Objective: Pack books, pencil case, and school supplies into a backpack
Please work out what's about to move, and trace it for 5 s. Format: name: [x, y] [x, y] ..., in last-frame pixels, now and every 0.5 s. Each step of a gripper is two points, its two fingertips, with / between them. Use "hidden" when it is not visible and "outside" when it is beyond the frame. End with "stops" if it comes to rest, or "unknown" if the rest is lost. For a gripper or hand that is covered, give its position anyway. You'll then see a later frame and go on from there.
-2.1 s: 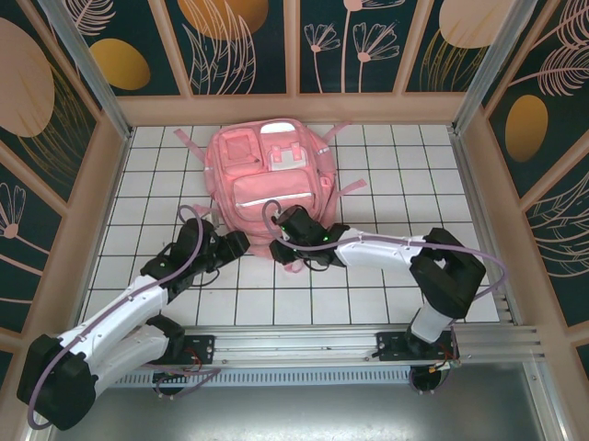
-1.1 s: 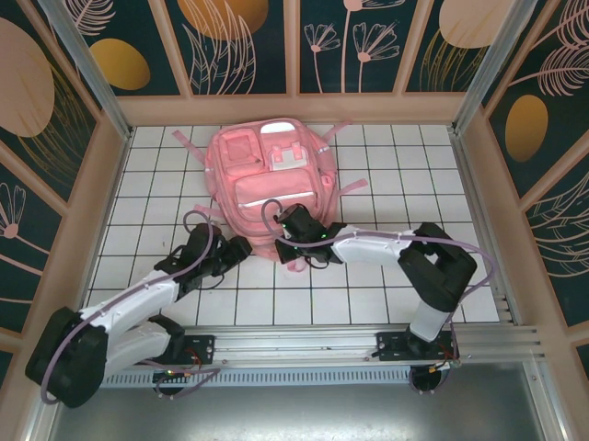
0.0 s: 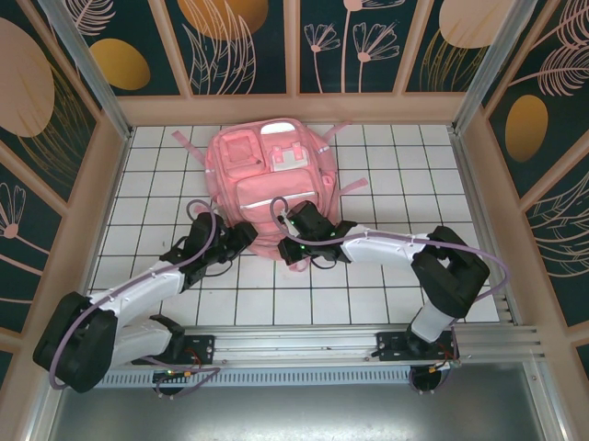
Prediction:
robot's left gripper: [245, 239]/[255, 230] [242, 246]/[251, 236] [249, 242]/[254, 235] [246, 233]/[246, 233] [235, 229]/[236, 228] [222, 223]/[223, 222] [213, 221]/[214, 221] [217, 221]/[218, 220] [230, 233]/[247, 223] [244, 240]/[258, 234] [245, 239]/[259, 233]
robot's right gripper: [292, 239]/[292, 238] [292, 239]/[292, 239] [291, 239]/[292, 239] [297, 239]/[298, 238] [304, 230]/[305, 230] [287, 233]/[288, 233] [281, 237]/[282, 237] [288, 233]/[289, 233] [288, 243]/[288, 243] [296, 248]/[302, 246] [293, 242]/[301, 241]

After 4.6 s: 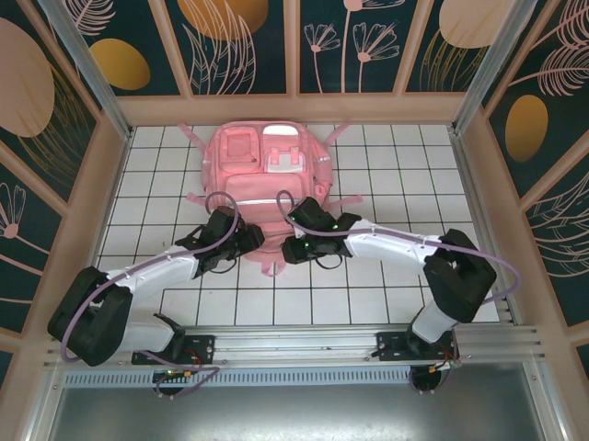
robot's left gripper: [245, 240]/[259, 233] [245, 239]/[258, 233] [245, 239]/[259, 233] [250, 235]/[251, 235] [242, 232]/[256, 228] [257, 225]/[275, 237] [275, 228]/[283, 246] [281, 246]/[281, 247] [282, 250]/[282, 251] stops
robot's right gripper: [296, 244]/[302, 243] [292, 243]/[301, 242] [294, 247]/[295, 246] [308, 239]/[308, 239] [311, 242]/[311, 242] [300, 233]/[300, 233] [304, 237]/[304, 237] [310, 241]/[310, 241] [319, 237]/[319, 237] [309, 240]/[309, 240] [311, 241]/[320, 244]

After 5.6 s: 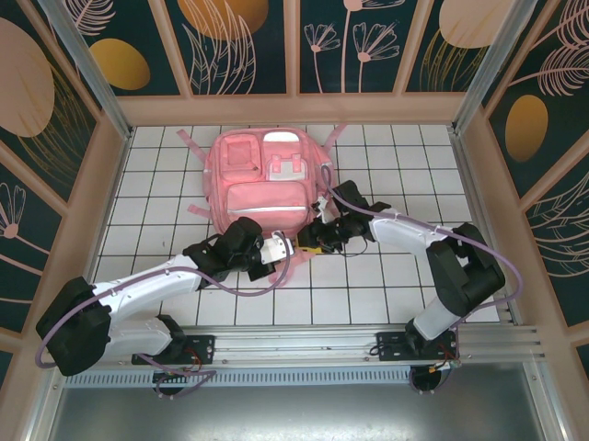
robot's left gripper: [279, 253]/[279, 254] [279, 253]/[279, 254] [278, 254]/[279, 254] [279, 253]/[279, 254] [278, 253]/[278, 254] [276, 257]/[276, 257] [276, 257]/[276, 257] [276, 257]/[276, 257] [286, 248]/[287, 249] [295, 248]/[295, 249] [296, 248]/[296, 248]
robot's right gripper: [304, 240]/[312, 243] [298, 245]/[303, 246] [296, 244]/[300, 245] [300, 236]/[301, 236] [303, 229]/[312, 231] [288, 241]/[298, 242] [292, 247]/[297, 248] [292, 245]/[293, 245] [312, 230]/[312, 230] [324, 225]/[325, 225] [324, 226]/[325, 226]

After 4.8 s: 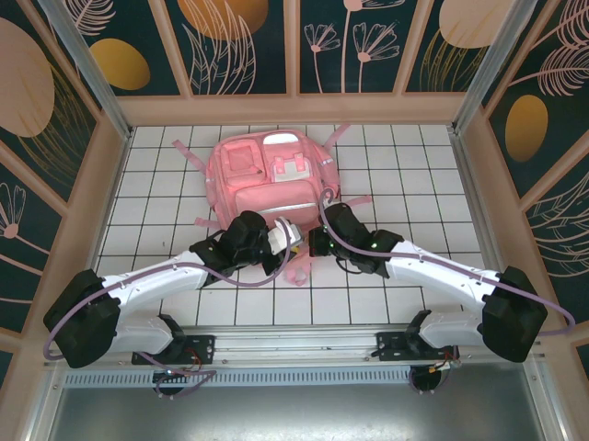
pink backpack: [272, 196] [274, 196] [276, 196] [277, 196] [278, 196] [279, 199] [283, 204] [287, 212] [286, 210] [281, 207] [275, 204]
robot's left gripper: [296, 247]/[297, 248] [297, 252]/[297, 253] [296, 253]/[296, 253] [287, 257]/[288, 257] [286, 238]/[298, 256] [302, 247]/[308, 258] [309, 227]/[322, 241] [324, 210]/[348, 227] [333, 221]/[334, 221] [313, 197]/[316, 199] [296, 199]/[312, 209]
robot's right gripper: [326, 224]/[326, 224] [319, 231]/[319, 231] [322, 233]/[322, 233] [359, 214]/[360, 214] [347, 218]/[348, 218] [347, 217]/[348, 217] [360, 247]/[360, 247] [362, 250]/[362, 250] [364, 247]/[364, 247] [365, 240]/[365, 240] [351, 228]/[351, 228]

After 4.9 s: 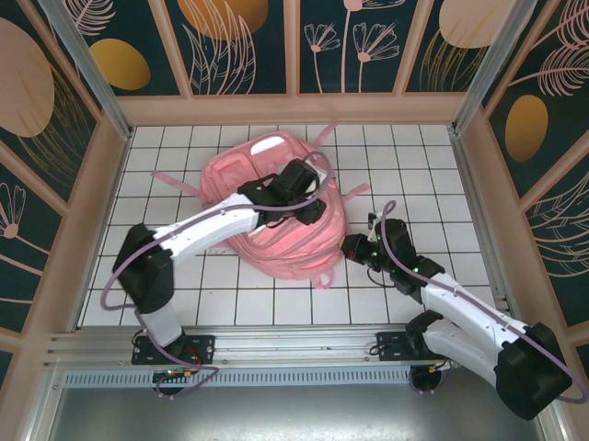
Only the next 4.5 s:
pink backpack: [275, 204] [272, 203] [271, 204] [269, 207] [267, 212] [266, 216] stops
robot's left gripper: [304, 197]/[317, 205] [307, 240]/[318, 255] [315, 250]/[315, 250] [302, 257]/[303, 257] [288, 264]/[289, 265] [285, 268]/[285, 269] [282, 218]/[308, 242] [152, 215]/[189, 207] [141, 220]/[174, 209] [156, 202]/[188, 196]
robot's right gripper: [355, 234]/[355, 234] [341, 223]/[341, 223] [342, 226]/[342, 226] [344, 222]/[344, 222] [345, 212]/[345, 212] [349, 190]/[364, 196] [400, 163]/[428, 181] [405, 187]/[439, 200] [425, 206]/[455, 223] [422, 198]/[452, 212]

